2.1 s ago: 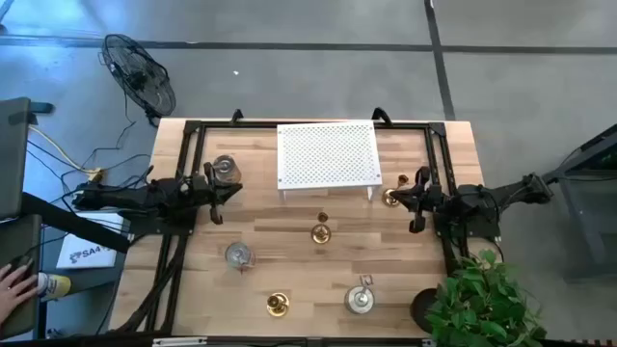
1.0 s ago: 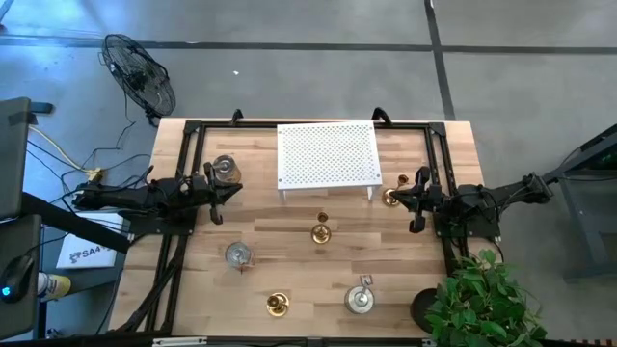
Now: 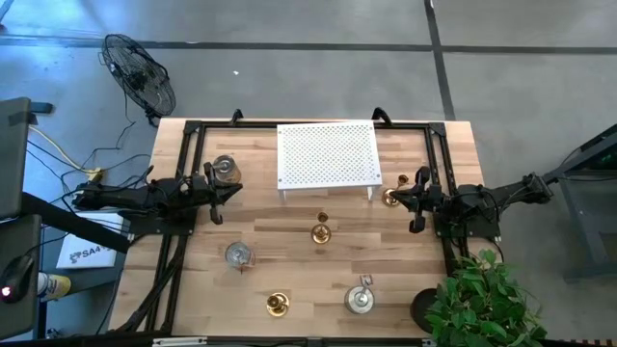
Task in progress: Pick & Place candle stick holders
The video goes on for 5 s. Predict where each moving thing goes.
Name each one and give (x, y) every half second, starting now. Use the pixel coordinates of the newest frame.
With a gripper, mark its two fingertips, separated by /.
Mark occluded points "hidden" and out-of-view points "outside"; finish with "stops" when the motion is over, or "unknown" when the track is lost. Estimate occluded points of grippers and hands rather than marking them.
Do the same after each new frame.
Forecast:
robot's left gripper: (243, 188)/(243, 188) (243, 188)/(243, 188) (243, 188)/(243, 188) (243, 188)/(243, 188) (243, 188)/(243, 188) (242, 185)/(242, 185) (243, 188)/(243, 188) (236, 181)/(236, 186) (234, 173)/(233, 186) (230, 162)/(233, 174) (231, 164)/(234, 176)
robot's right gripper: (389, 193)/(389, 193) (389, 193)/(389, 193) (391, 193)/(391, 192) (390, 194)/(390, 193) (391, 192)/(391, 192) (396, 187)/(397, 179) (398, 188)/(398, 179) (397, 192)/(398, 182) (409, 183)/(409, 174) (407, 190)/(408, 182) (404, 191)/(407, 183)

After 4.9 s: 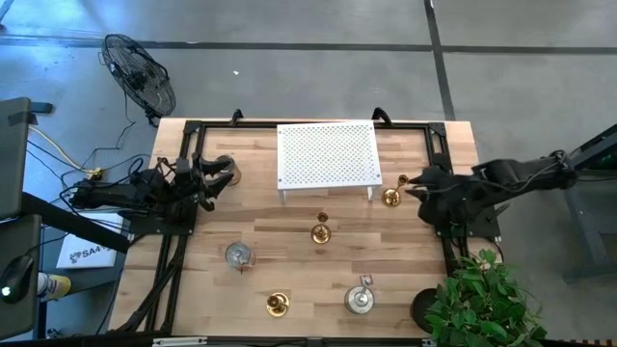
robot's left gripper: (231, 163)/(234, 175) (233, 167)/(236, 180) (235, 170)/(237, 183) (235, 171)/(237, 184) (235, 171)/(237, 184) (236, 175)/(237, 188) stops

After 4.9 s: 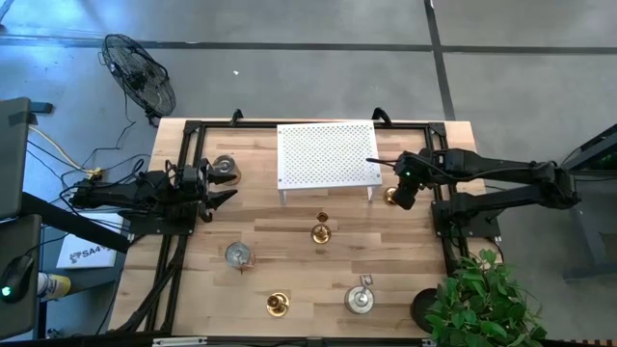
slender brass candlestick holder: (396, 191) (397, 191) (406, 180) (409, 146) (386, 124) (373, 120) (363, 124) stops
robot's right gripper: (399, 184)/(403, 178) (398, 186)/(402, 179) (410, 172)/(415, 165) (423, 140)/(429, 133) (390, 118)/(395, 111) (378, 113)/(383, 106) (366, 116)/(371, 109) (367, 118)/(371, 112) (363, 119)/(367, 112) (364, 124)/(372, 113) (374, 125)/(381, 112)

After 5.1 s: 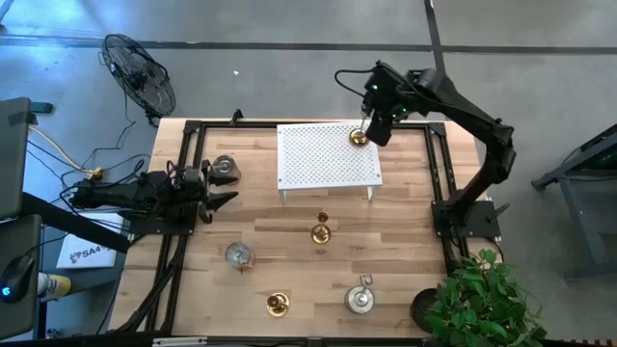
robot's left gripper: (238, 179)/(238, 192) (238, 177)/(239, 194) (234, 167)/(238, 184) (236, 170)/(239, 187) (221, 164)/(229, 186) (205, 165)/(222, 179) (190, 161)/(212, 174) (187, 143)/(208, 160) (188, 141)/(209, 159) (197, 152)/(213, 172) (203, 156)/(218, 176)
robot's right gripper: (375, 125)/(383, 112) (383, 132)/(392, 119) (378, 155)/(385, 139) (381, 162)/(388, 146) (383, 170)/(389, 154) (382, 167)/(388, 151) stops

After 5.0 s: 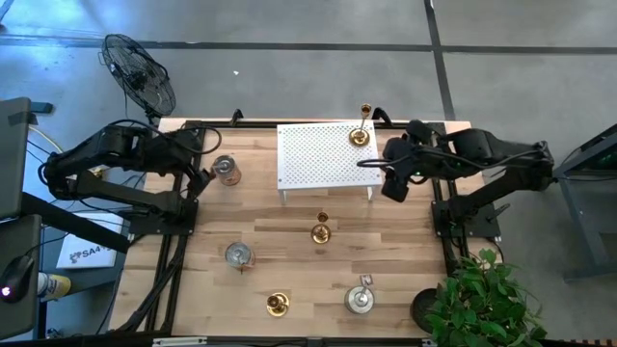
robot's left gripper: (203, 156)/(218, 176) (213, 156)/(227, 175) (214, 154)/(226, 176) (214, 154)/(226, 177) (214, 154)/(226, 176) (214, 154)/(227, 176) (202, 152)/(217, 173) (206, 125)/(226, 139) (196, 144)/(217, 152) (199, 155)/(221, 162) (211, 162)/(231, 173)
robot's right gripper: (378, 167)/(385, 152) (370, 176)/(376, 160) (369, 175)/(375, 159) (369, 176)/(375, 160) (369, 177)/(375, 161) (369, 177)/(374, 161) (367, 177)/(373, 161) (365, 179)/(371, 163) stops

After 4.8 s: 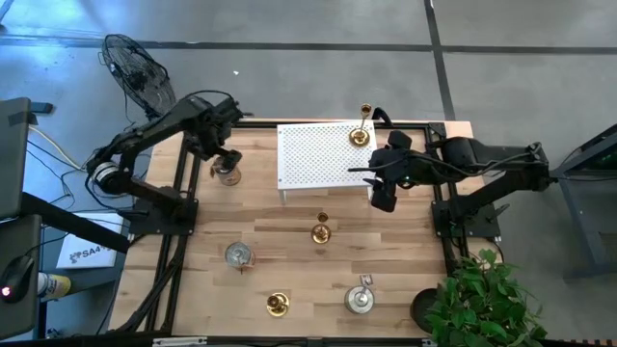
robot's left gripper: (208, 160)/(229, 170) (214, 160)/(234, 171) (215, 160)/(234, 171) (217, 162)/(237, 172) (218, 163)/(238, 173) (223, 161)/(242, 170) (227, 161)/(248, 167) (225, 163)/(243, 173) (224, 167)/(242, 176) (219, 166)/(237, 177) (220, 169)/(235, 180)

